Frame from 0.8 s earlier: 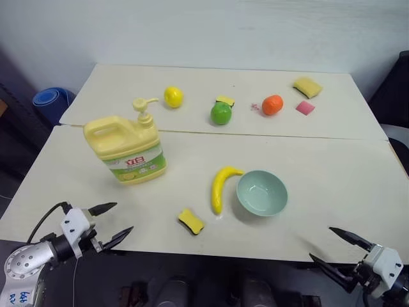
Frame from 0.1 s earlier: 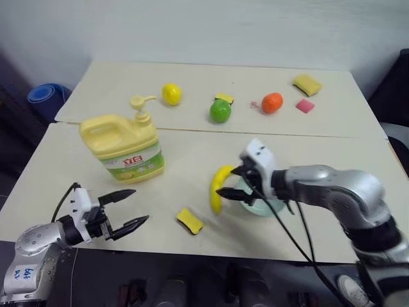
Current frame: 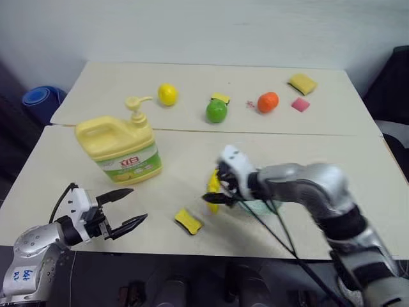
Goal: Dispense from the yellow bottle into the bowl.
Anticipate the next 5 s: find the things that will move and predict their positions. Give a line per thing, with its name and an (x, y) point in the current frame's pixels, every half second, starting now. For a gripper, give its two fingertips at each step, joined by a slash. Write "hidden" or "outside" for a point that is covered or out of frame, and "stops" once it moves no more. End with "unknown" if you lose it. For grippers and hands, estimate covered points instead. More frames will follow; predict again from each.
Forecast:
yellow banana: (219, 187) (213, 184) (205, 158) (280, 164) (332, 184) (330, 190) stops
yellow and black sponge: (188, 221) (188, 221) (188, 221) (188, 221) (188, 221) (188, 221) (181, 219) (185, 196) (304, 168) (355, 185) (364, 195)
left gripper: (134, 190)/(148, 214) (143, 191)/(156, 217) (149, 186)/(162, 213) (165, 189)/(173, 223) (157, 198)/(164, 232) (128, 205)/(140, 232) (129, 205)/(141, 231) (135, 195)/(148, 221) (169, 186)/(179, 218) (166, 181)/(176, 210) (155, 185)/(166, 212)
right gripper: (216, 177)/(202, 197) (208, 187)/(197, 199) (209, 173)/(202, 181) (293, 183)/(287, 190) (293, 193)/(289, 208) (206, 185)/(202, 214) (183, 208)/(178, 227) (189, 189)/(184, 202) (309, 165)/(301, 174) (355, 168)/(335, 183) (288, 188)/(275, 208)

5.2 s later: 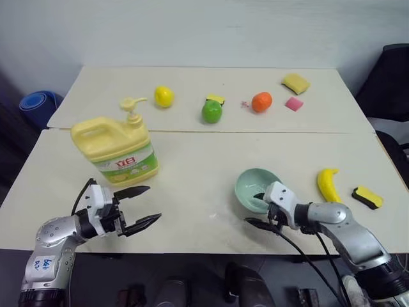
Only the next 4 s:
yellow and black sponge: (366, 197) (362, 194) (357, 191) (351, 187) (351, 187) (351, 187) (351, 187) hidden (359, 193)
pale green bowl: (259, 191) (231, 166) (195, 137) (160, 107) (150, 105) (145, 108) (143, 111) (214, 115) (233, 178)
left gripper: (150, 187)/(162, 214) (138, 157)/(147, 176) (123, 117)/(128, 129) (108, 78)/(110, 81) (113, 88)/(115, 91) (114, 92)/(115, 95) (114, 97)/(116, 100) (138, 120)/(140, 122) (157, 194)/(157, 197)
right gripper: (253, 196)/(244, 219) (227, 173)/(221, 189) (195, 144)/(190, 160) (162, 115)/(158, 132) (155, 115)/(151, 131) (151, 118)/(147, 135) (150, 121)/(146, 138) (218, 127)/(212, 138) (224, 185)/(226, 198)

